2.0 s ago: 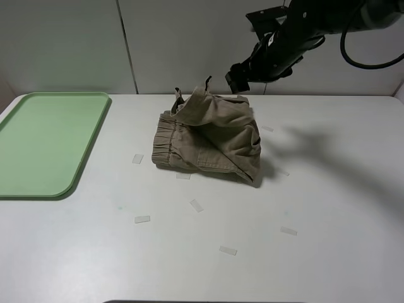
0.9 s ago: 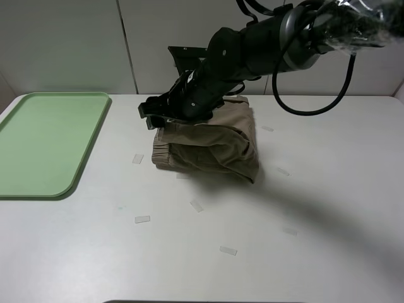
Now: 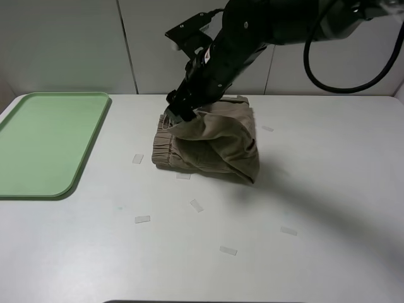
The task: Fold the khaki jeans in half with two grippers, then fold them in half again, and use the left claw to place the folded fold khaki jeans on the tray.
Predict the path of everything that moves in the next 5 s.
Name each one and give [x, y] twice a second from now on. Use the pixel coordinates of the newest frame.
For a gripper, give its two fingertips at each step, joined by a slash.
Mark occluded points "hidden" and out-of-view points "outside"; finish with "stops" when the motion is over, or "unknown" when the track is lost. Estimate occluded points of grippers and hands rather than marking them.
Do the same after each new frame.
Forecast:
right gripper: [174, 119]/[182, 120] [198, 93]/[206, 95] [220, 112]/[227, 114] [219, 138]/[226, 141] [190, 154]/[197, 157] [176, 166]/[183, 168] [162, 177]/[169, 179] [194, 159]/[201, 160] [236, 135]/[243, 135] [277, 110]/[284, 110] outside

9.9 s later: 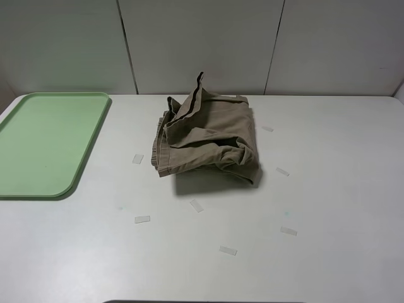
left gripper: outside outside [25, 106]/[0, 129] [91, 57]/[52, 80] [114, 83]/[77, 101] [144, 99]/[111, 114] [156, 108]/[127, 125] [173, 112]/[146, 130] [183, 118]/[158, 135] [185, 131]/[159, 143] [176, 135]/[147, 144]

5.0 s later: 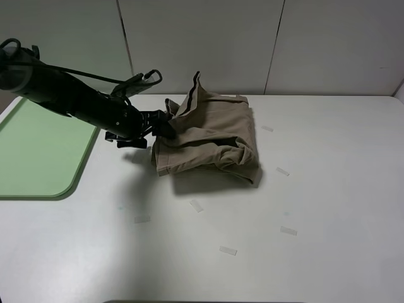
khaki jeans: [207, 135] [208, 135] [213, 136] [210, 138] [162, 134] [128, 132] [94, 130] [61, 128] [48, 127] [46, 133] [45, 134]
left gripper: [175, 135]/[146, 145] [183, 134]/[159, 144] [181, 141]/[174, 146] [176, 143]/[172, 146] [131, 122]/[128, 126] [100, 115]/[97, 119] [69, 109]/[66, 113] [38, 103]/[35, 107] [24, 105]/[17, 110] [26, 116]/[9, 121] outside

